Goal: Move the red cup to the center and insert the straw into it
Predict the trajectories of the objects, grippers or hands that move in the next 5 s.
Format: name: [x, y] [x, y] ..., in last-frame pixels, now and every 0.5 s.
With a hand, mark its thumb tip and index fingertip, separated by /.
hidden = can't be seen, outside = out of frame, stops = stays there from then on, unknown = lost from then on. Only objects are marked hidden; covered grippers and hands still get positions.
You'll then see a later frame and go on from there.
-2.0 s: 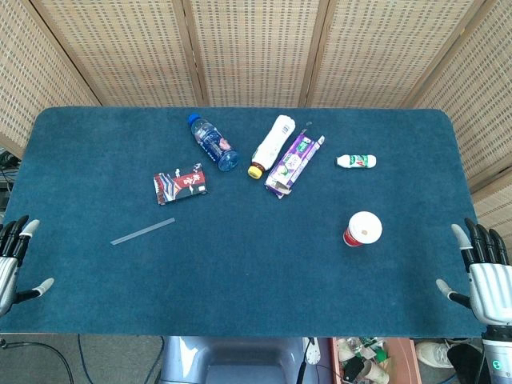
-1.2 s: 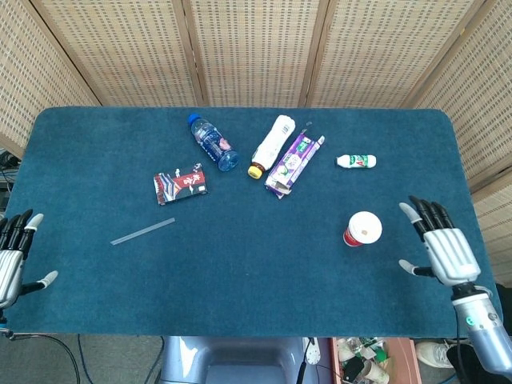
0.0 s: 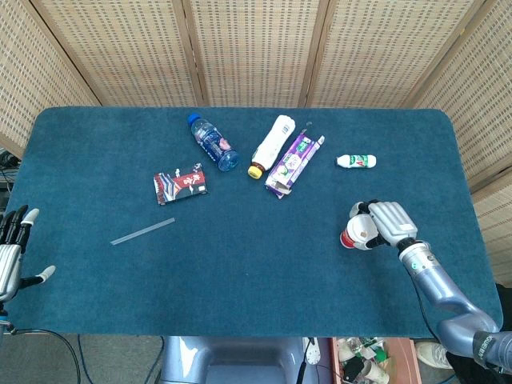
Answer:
red cup with white lid: [359, 231] [315, 222] [243, 232] [234, 246] stops
left hand: [54, 267]/[38, 210] [52, 266]/[34, 209] [50, 264]/[31, 207] [50, 264]/[32, 206] [50, 264]/[32, 206] [51, 263]/[33, 206] [60, 257]/[41, 199] [98, 244]/[90, 196] [134, 231]/[133, 205] [155, 223]/[153, 211] [160, 225]/[157, 214]
right hand: [356, 245]/[351, 214] [311, 238]/[302, 206] [242, 250]/[227, 219] [232, 263]/[217, 233] [234, 267]/[212, 231] [256, 255]/[223, 206] [357, 237]/[342, 183] [414, 256]/[421, 200] [420, 265]/[435, 210] stops

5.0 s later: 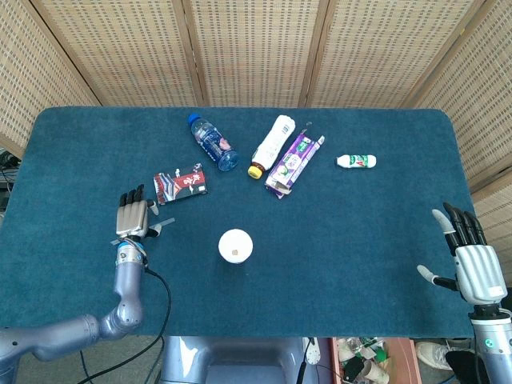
clear plastic straw: [142, 231] [146, 234] [148, 236] [151, 240] [153, 241] [153, 243] [150, 243] [158, 228] [178, 209] [201, 225] [218, 239]
left hand: [160, 225]/[157, 214] [166, 228]/[164, 218] [172, 232]/[171, 223] [181, 240]/[181, 231] [183, 242]/[183, 234] [183, 242]/[180, 236] [179, 241]/[177, 236] [186, 225]/[184, 221] [198, 211]/[195, 206] [202, 227]/[200, 220] [219, 240]/[219, 233]

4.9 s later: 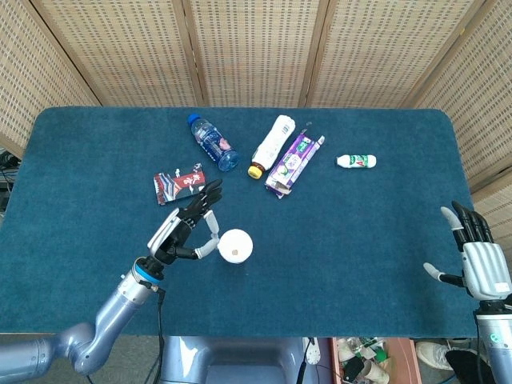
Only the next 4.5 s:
clear plastic straw: [216, 238] [226, 242] [231, 244] [233, 246] [234, 251] [234, 245] [233, 246] [233, 249] stops
left hand: [217, 240]/[217, 234] [228, 238]/[227, 233] [233, 241]/[232, 234] [234, 240]/[233, 234] [235, 238]/[234, 232] [235, 238]/[234, 231] [234, 239]/[233, 227] [226, 241]/[226, 203] [195, 243]/[191, 184] [154, 244]/[145, 178]

